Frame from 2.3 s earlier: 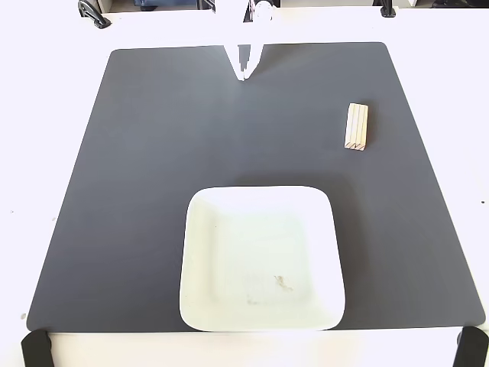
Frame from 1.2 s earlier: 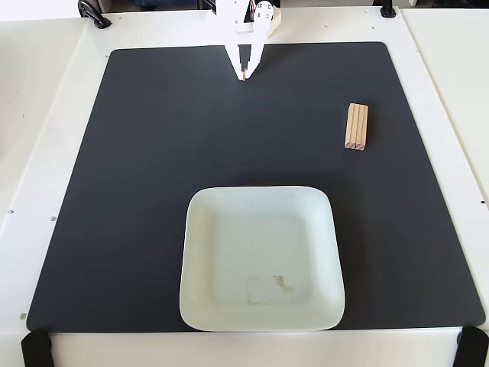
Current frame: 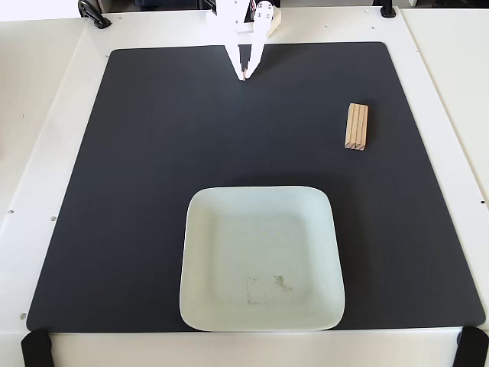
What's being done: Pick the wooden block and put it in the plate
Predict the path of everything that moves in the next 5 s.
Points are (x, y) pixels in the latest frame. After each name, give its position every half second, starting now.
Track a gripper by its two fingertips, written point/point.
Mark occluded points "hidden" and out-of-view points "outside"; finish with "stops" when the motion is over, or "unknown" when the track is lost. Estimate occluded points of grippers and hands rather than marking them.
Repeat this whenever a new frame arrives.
wooden block: (356, 127) (356, 127) (356, 127) (356, 127) (356, 127) (356, 127) (356, 127) (355, 127) (353, 124) (350, 110) (326, 132)
white gripper: (242, 80)/(246, 78) (294, 31)/(298, 28) (363, 41)/(369, 38) (373, 91)/(379, 89) (352, 114)/(377, 113) (343, 115)/(381, 116) (340, 120)/(377, 121) (342, 126)/(374, 127) (342, 124)/(365, 124) (335, 111)/(364, 108) (308, 134)/(342, 129)

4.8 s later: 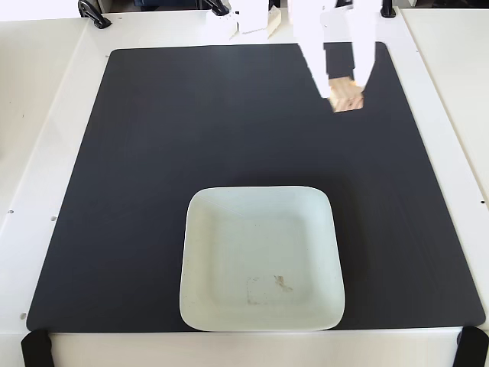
wooden block: (345, 94) (296, 190) (275, 212) (292, 246) (291, 252) stops
white gripper: (327, 97)/(362, 89) (279, 190)/(313, 188) (260, 211)/(293, 211) (245, 213)/(319, 208) (239, 201)/(246, 199) (257, 120)/(262, 118) (260, 77)/(265, 75) (248, 78)/(253, 75) (241, 80)/(244, 78) stops

